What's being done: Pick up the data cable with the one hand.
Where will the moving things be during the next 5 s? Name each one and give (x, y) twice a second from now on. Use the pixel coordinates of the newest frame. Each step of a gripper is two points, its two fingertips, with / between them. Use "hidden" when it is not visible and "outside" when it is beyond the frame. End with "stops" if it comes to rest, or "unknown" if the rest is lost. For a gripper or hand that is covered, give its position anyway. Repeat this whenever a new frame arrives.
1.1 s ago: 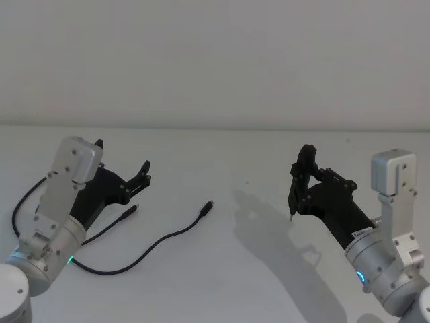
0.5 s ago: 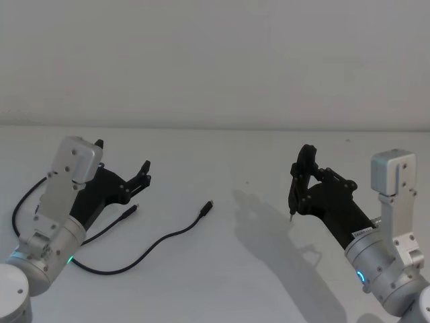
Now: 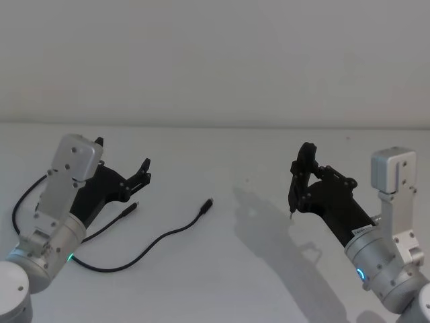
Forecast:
left gripper: (100, 138)/(148, 159) (100, 137)/(148, 158) (119, 143)/(163, 167) (138, 149)/(178, 176) (151, 165)/(187, 193) (161, 188)/(193, 217) (165, 202)/(195, 232) (165, 212)/(195, 241) (163, 218)/(193, 246) (162, 222)/(188, 247) (165, 226)/(182, 242)

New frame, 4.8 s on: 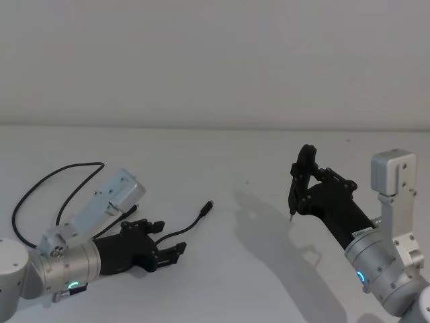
black test pen: (300, 179) (300, 179) (296, 178) (285, 175) (263, 167) (246, 163) (233, 160) (223, 160) (215, 162) (212, 163) (211, 164)
left gripper: (164, 224)/(185, 244) (167, 229)/(177, 240) (169, 232)/(173, 237) stops
right gripper: (296, 165)/(310, 162) (296, 165)/(310, 162) (292, 164)/(306, 161) (281, 161)/(295, 159) (258, 153)/(272, 151) (241, 149)/(255, 146) (227, 146)/(241, 143) (217, 148)/(231, 144) (209, 149)/(223, 145) (205, 151)/(218, 147) (204, 151)/(218, 147)

